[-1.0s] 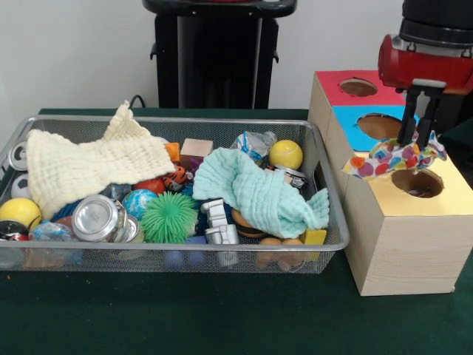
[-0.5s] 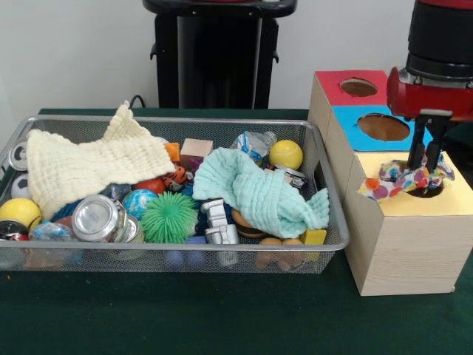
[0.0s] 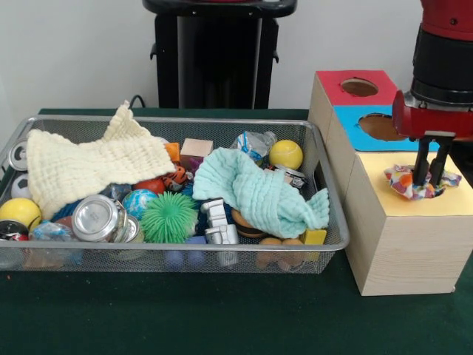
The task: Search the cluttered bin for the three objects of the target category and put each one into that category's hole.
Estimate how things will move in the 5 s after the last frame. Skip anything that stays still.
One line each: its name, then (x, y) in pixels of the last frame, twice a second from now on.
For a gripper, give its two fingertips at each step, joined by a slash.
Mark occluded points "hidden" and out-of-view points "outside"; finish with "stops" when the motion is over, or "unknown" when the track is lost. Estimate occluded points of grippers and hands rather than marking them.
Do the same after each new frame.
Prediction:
colorful polka-dot cloth: (421, 182) (420, 184) (418, 202) (418, 207) (417, 207) (414, 206) (409, 201) stops
gripper: (420, 184)/(420, 184) (420, 200)/(420, 200) (409, 233)/(409, 233) (406, 233)/(401, 232) (411, 231)/(396, 229) (409, 229)/(393, 227) (418, 202)/(396, 199) (435, 148)/(402, 143) (445, 93)/(405, 89) (376, 31)/(331, 25) (308, 12)/(262, 4)

